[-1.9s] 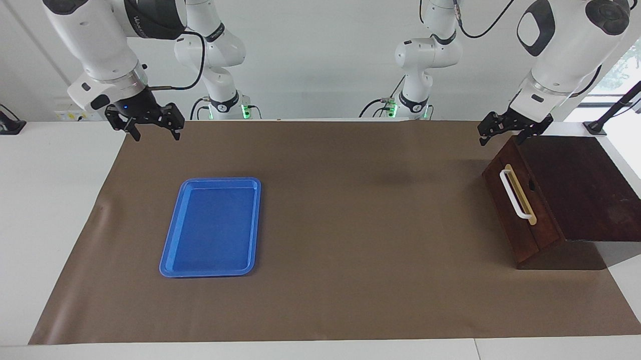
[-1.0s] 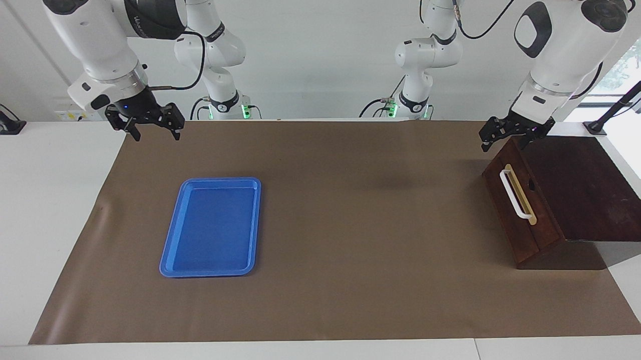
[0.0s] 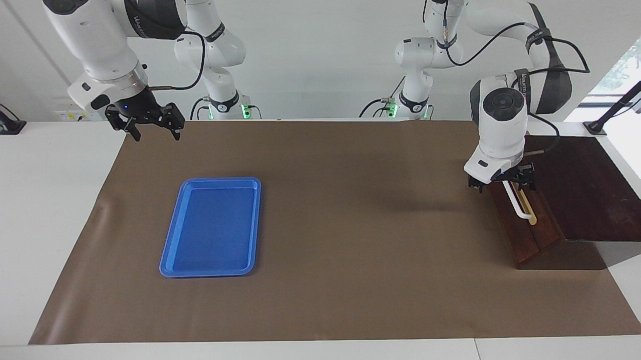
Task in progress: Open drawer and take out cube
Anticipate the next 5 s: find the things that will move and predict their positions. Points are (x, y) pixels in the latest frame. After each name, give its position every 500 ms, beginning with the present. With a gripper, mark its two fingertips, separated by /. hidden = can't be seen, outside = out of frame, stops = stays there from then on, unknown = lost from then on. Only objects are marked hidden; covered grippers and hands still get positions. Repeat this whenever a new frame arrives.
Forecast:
wooden drawer with white handle: (554, 201) (554, 201) (554, 201) (548, 201) (525, 200) (509, 200) stops
yellow cube: hidden hidden hidden hidden (512, 188) (500, 189) stops
robot's left gripper: (484, 193)/(519, 190) (486, 198)/(520, 196) (484, 203)/(517, 200) (475, 209)/(508, 204) (455, 211)/(486, 205) (434, 212)/(465, 206) (434, 209)/(464, 202) (454, 195)/(483, 181) (515, 192)/(525, 167) (524, 196)/(517, 169) (513, 201)/(503, 175)
robot's right gripper: (140, 138)/(177, 138) (139, 138)/(175, 138) (136, 140)/(173, 140) (134, 146)/(172, 146) (146, 143)/(174, 155) (170, 142)/(185, 163) (205, 147)/(214, 171) (257, 165)/(263, 191) (273, 156)/(272, 183) (283, 155)/(282, 182) (307, 168)/(308, 196)

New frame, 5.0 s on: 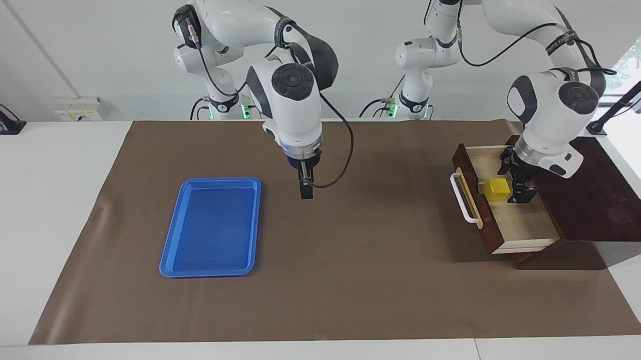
yellow cube: (497, 189) (497, 189) (497, 189) (497, 189) (504, 183) (487, 177) (443, 170) (412, 166) (394, 164) (388, 165) (388, 165)
robot's left gripper: (513, 201)/(503, 175) (512, 202)/(502, 176) (511, 202)/(501, 176) (507, 198)/(502, 183) (521, 195)/(514, 180) (503, 185)/(495, 170) (451, 176)/(443, 160) (416, 174)/(410, 158) (402, 173)/(397, 157) stops
robot's right gripper: (307, 167)/(308, 195) (308, 169)/(309, 197) (308, 170)/(309, 198) (311, 170)/(314, 198) (314, 171)/(317, 199) (314, 172)/(317, 200) (315, 172)/(318, 200) (314, 172)/(317, 200) (313, 173)/(316, 201) (328, 164)/(332, 192) (346, 162)/(350, 190)

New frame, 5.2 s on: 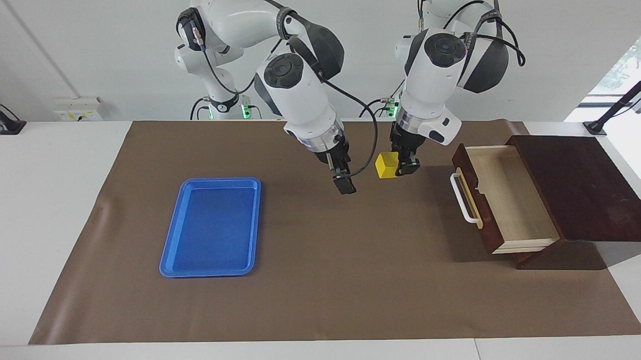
robot's right gripper: (348, 164)/(352, 192) (351, 163)/(358, 190) (352, 168)/(359, 197) (359, 169)/(367, 197) (370, 166)/(379, 193) (372, 164)/(382, 191) (375, 162)/(384, 189) (379, 157)/(390, 184) (381, 158)/(389, 183) (385, 164)/(390, 180) (385, 165)/(390, 181)

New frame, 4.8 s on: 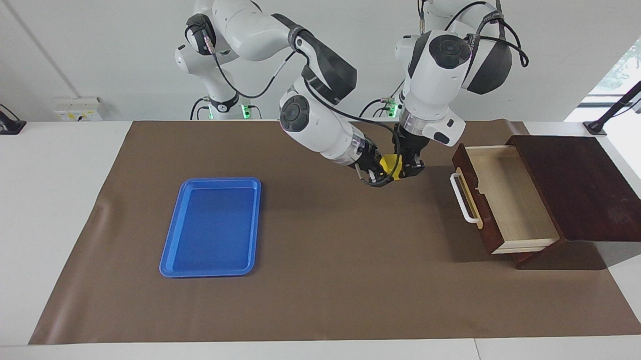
wooden drawer with white handle: (507, 200) (507, 200) (507, 200) (507, 200) (517, 200) (547, 201) (554, 201) stops
yellow cube: (391, 167) (391, 171) (350, 199) (280, 222) (231, 227) (219, 225) (218, 220) stops
robot's left gripper: (403, 176)/(397, 161) (421, 183)/(409, 157) (450, 196)/(439, 169) (471, 203)/(462, 178) (487, 205)/(477, 179) (528, 201)/(515, 177) (531, 201)/(519, 176) (529, 184)/(530, 161) (512, 151)/(533, 136) (491, 136)/(520, 129) (481, 128)/(512, 124)
robot's right gripper: (385, 164)/(390, 180) (386, 167)/(390, 183) (354, 194)/(358, 211) (269, 221)/(268, 239) (231, 221)/(228, 238) (220, 221)/(216, 236) (220, 216)/(217, 231) (220, 215)/(218, 229) (220, 213)/(219, 227) (211, 209)/(212, 230) (199, 191)/(208, 211)

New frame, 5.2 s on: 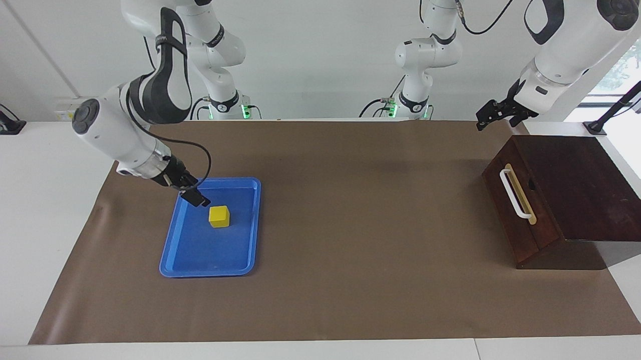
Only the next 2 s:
robot's right gripper: (189, 174)/(202, 193) (161, 146)/(191, 155) (151, 136)/(185, 137) stops

